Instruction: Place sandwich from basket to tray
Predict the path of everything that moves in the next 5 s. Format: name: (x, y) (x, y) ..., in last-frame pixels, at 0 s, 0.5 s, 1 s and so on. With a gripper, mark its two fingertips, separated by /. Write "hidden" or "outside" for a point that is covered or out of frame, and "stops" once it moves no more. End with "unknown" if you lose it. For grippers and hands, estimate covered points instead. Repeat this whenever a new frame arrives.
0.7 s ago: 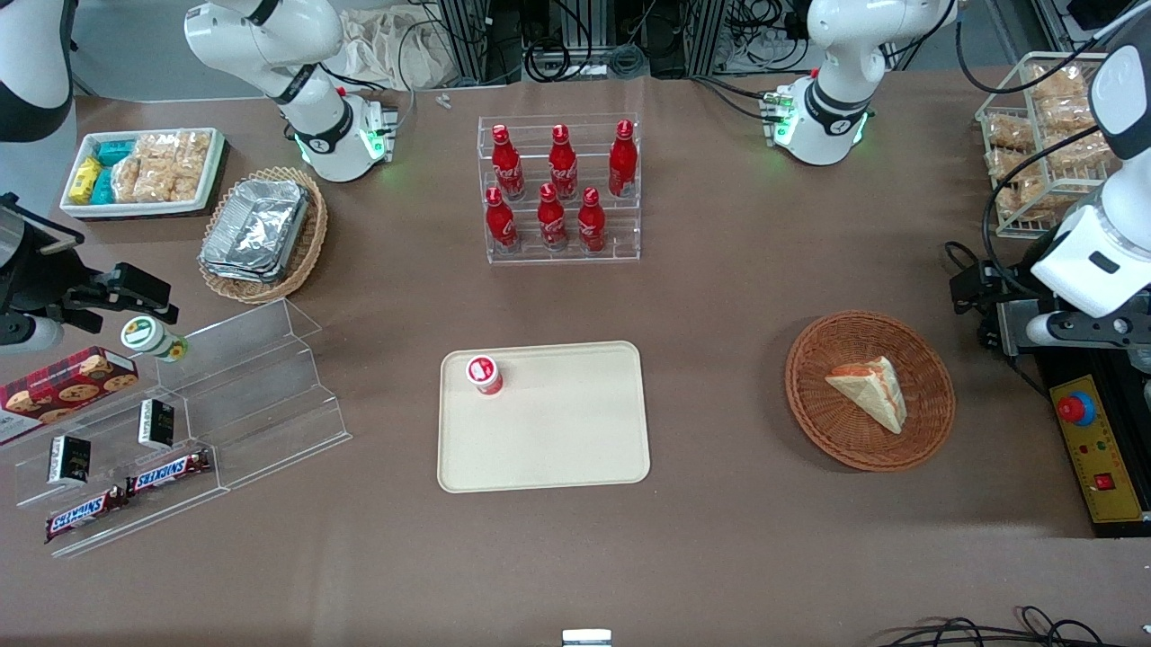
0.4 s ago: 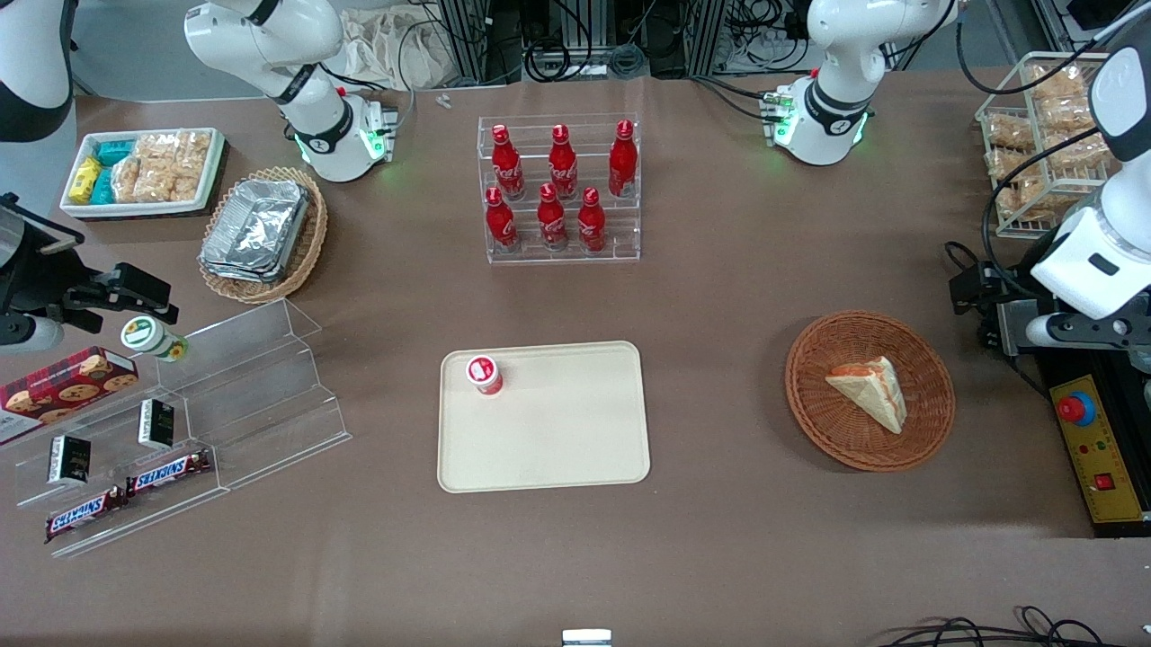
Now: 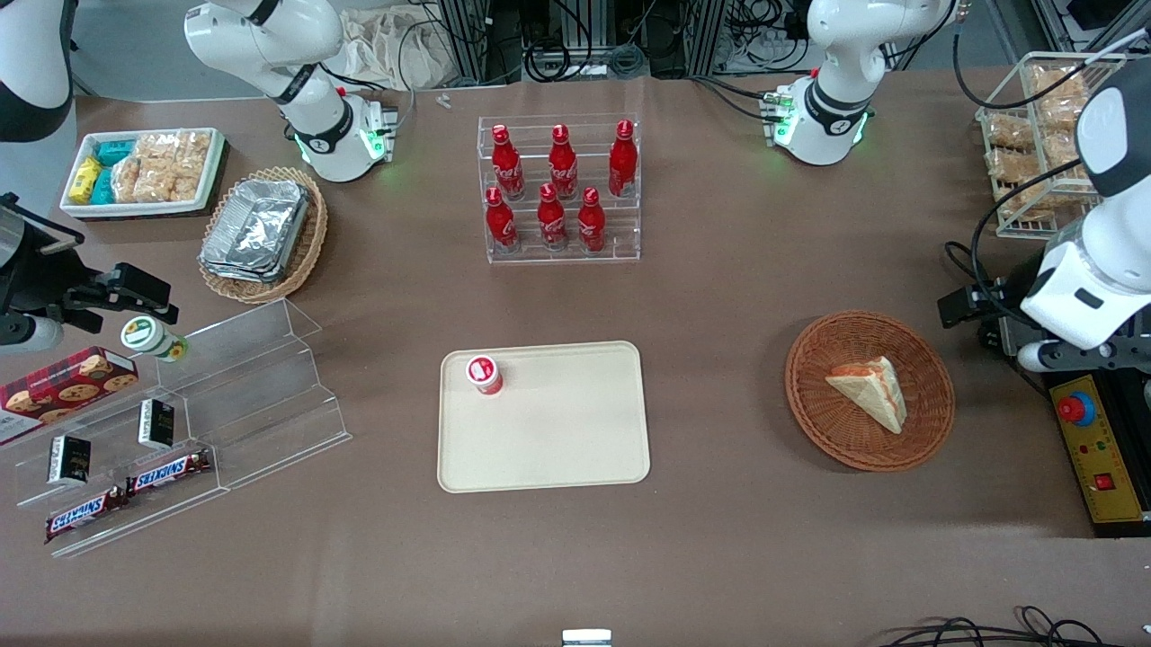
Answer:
triangular sandwich: (870, 390) (870, 390) (870, 390) (870, 390) (870, 390) (870, 390) (870, 390) (870, 397) (900, 377) (834, 380) (742, 390)
gripper: (943, 325)/(1013, 320) (915, 361)/(965, 332) (896, 382)/(931, 347) (882, 389)/(910, 352) (876, 394)/(902, 356) (873, 396)/(898, 358) (859, 400)/(883, 363) (861, 401)/(872, 383) (904, 377)/(911, 368) (867, 343)/(879, 335) (724, 344)/(737, 342)

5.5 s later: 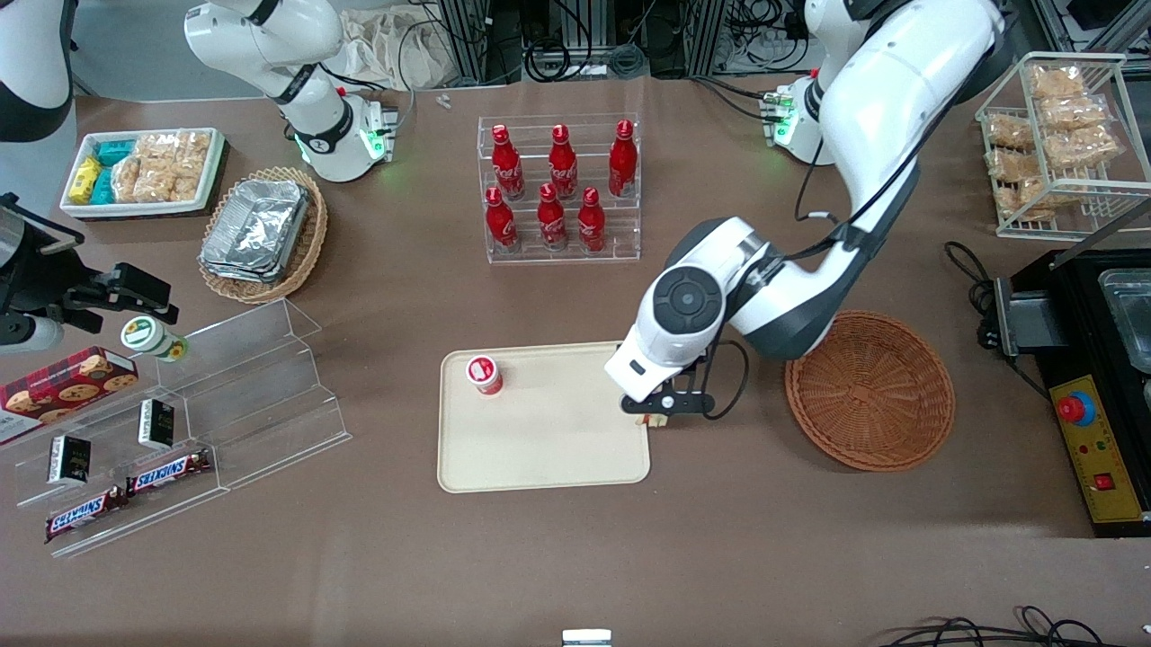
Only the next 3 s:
triangular sandwich: (655, 399) (629, 405) stops
gripper: (648, 369)/(659, 369) (621, 387)/(631, 387) (609, 401)/(635, 400) (617, 417)/(669, 410) (717, 412)/(779, 398) (840, 381)/(907, 374) (910, 342)/(977, 341)

